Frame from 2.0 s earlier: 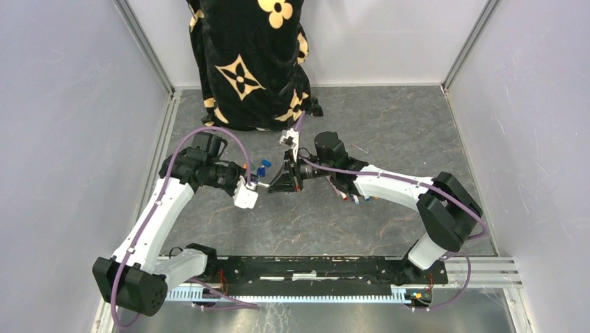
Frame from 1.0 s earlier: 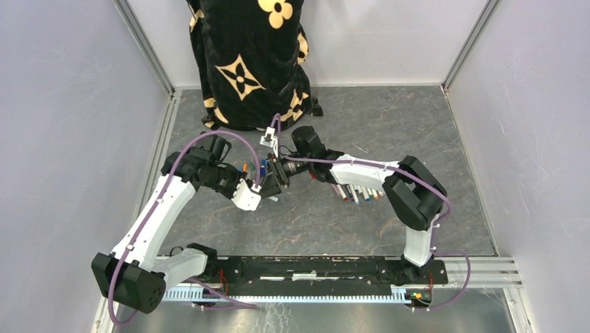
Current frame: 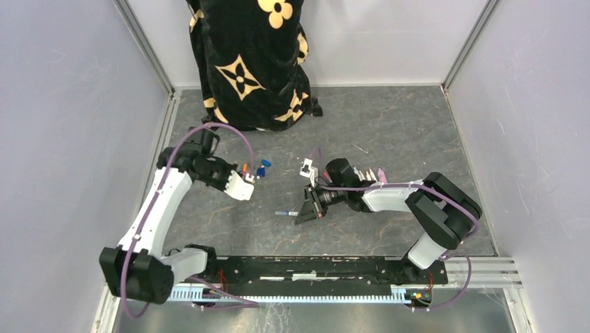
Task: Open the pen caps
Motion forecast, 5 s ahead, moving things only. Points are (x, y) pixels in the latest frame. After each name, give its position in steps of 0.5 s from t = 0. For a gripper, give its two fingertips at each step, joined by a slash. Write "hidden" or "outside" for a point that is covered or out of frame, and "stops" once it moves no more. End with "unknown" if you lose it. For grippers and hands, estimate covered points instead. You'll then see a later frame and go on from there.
white pen with blue tip: (296, 214) (283, 200) hidden hidden (273, 192) (292, 211) (298, 213) (285, 201) (275, 198) stops
blue pen cap: (281, 212) (268, 198) hidden hidden hidden hidden (283, 207) hidden hidden hidden hidden
robot's left gripper: (233, 177)/(233, 177) (254, 169)/(246, 194) (261, 174)/(258, 188) (260, 182)/(260, 185) (261, 183)/(260, 185) (252, 181)/(251, 183) (257, 173)/(251, 183) (268, 179)/(260, 196) (265, 192)/(264, 193) (268, 191)/(268, 192) (267, 189)/(267, 189)
robot's right gripper: (295, 222)/(296, 222) (279, 204)/(279, 204) (266, 197)/(266, 197) (260, 197)/(262, 195) (256, 198)/(257, 198) (262, 201)/(262, 200) (288, 218)/(288, 217) (267, 210)/(267, 209) (260, 204)/(260, 203) (263, 206)/(266, 199) (271, 195)/(275, 188)

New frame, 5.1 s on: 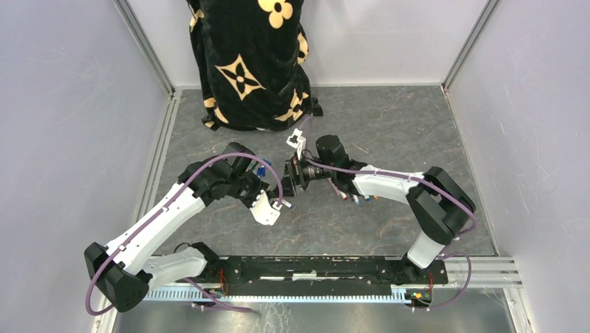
white pen with blue tip: (276, 198) (275, 197) (274, 196) (273, 195) (272, 194) (276, 198) (292, 210) (283, 201) (272, 190) (270, 190) hidden
robot's left gripper: (266, 188)/(266, 189) (266, 187)/(266, 187) (265, 187)/(265, 187) (266, 186)/(265, 187) (265, 185)/(264, 187) (257, 180)/(256, 182) (253, 176)/(253, 176) (264, 176)/(253, 199) (262, 184)/(262, 185) (260, 181)/(260, 182) (249, 176)/(249, 177)
robot's right gripper: (271, 194)/(279, 185) (282, 193)/(290, 186) (260, 199)/(264, 191) (262, 199)/(262, 199) (259, 200)/(260, 199) (255, 196)/(255, 195) (291, 228)/(292, 227) (270, 205)/(270, 204) (261, 196)/(262, 195) (254, 197)/(254, 197) (278, 199)/(279, 198)

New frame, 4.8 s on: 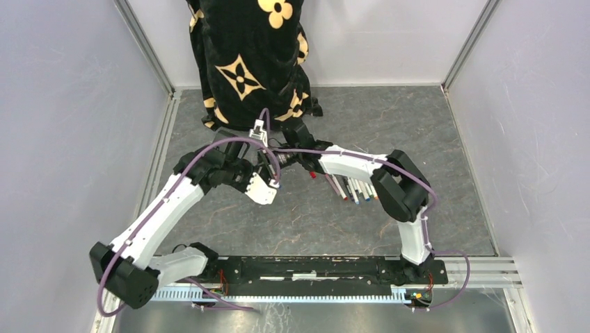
white pen with blue tip: hidden (262, 188) (266, 190) (272, 193) (274, 195) (273, 193) (274, 193) (275, 193) (276, 193) (275, 191) (275, 187)
robot's left gripper: (251, 172)/(250, 173) (245, 171)/(244, 172) (259, 182)/(258, 184) (262, 182)/(260, 187) (262, 180)/(259, 187) (263, 183)/(262, 185) (262, 179)/(259, 185) (264, 182)/(263, 185) (263, 180)/(260, 185) (265, 181)/(264, 184) (255, 176)/(254, 178)
robot's right gripper: (250, 191)/(250, 190) (293, 214)/(294, 214) (261, 185)/(265, 177) (259, 194)/(259, 194) (262, 198)/(262, 198) (261, 195)/(261, 195) (263, 195)/(263, 195) (263, 196)/(263, 195) (264, 195)/(264, 195) (262, 195)/(263, 194) (252, 188)/(253, 188)

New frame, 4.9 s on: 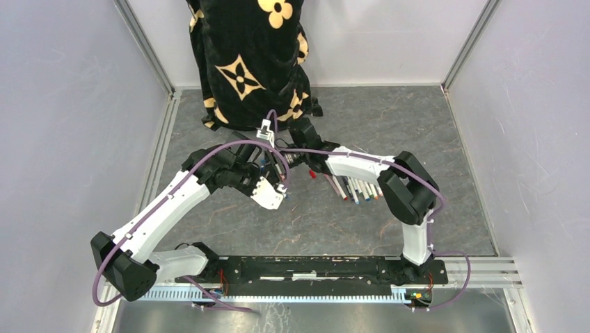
white pen with blue tip: (272, 185) (293, 199) (293, 201) (285, 197) (288, 202) (302, 214) (312, 217) (338, 191) (348, 184) stops
robot's left gripper: (257, 178)/(256, 180) (243, 163)/(243, 163) (276, 180)/(265, 201) (269, 187)/(268, 188) (271, 186)/(270, 187) (246, 170)/(245, 171) (256, 158)/(255, 159) (264, 173)/(263, 174) (269, 177)/(268, 181) (270, 156)/(271, 178) (241, 102)/(257, 125)
robot's right gripper: (255, 190)/(255, 190) (301, 220)/(301, 220) (278, 200)/(278, 200) (266, 200)/(266, 200) (269, 198)/(269, 198) (255, 188)/(255, 187) (299, 219)/(300, 218) (323, 182)/(324, 182) (333, 169)/(334, 169) (333, 171)/(338, 170) (328, 166)/(350, 159)

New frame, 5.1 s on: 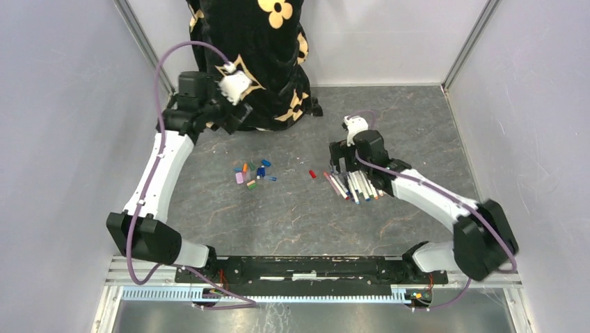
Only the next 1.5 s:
robot's left gripper: (222, 99)/(242, 118) (207, 152)/(230, 156) (213, 156)/(235, 159) (214, 160)/(237, 163)
robot's right gripper: (332, 161)/(356, 153) (390, 172)/(417, 173) (408, 181)/(435, 187) (407, 162)/(435, 167)

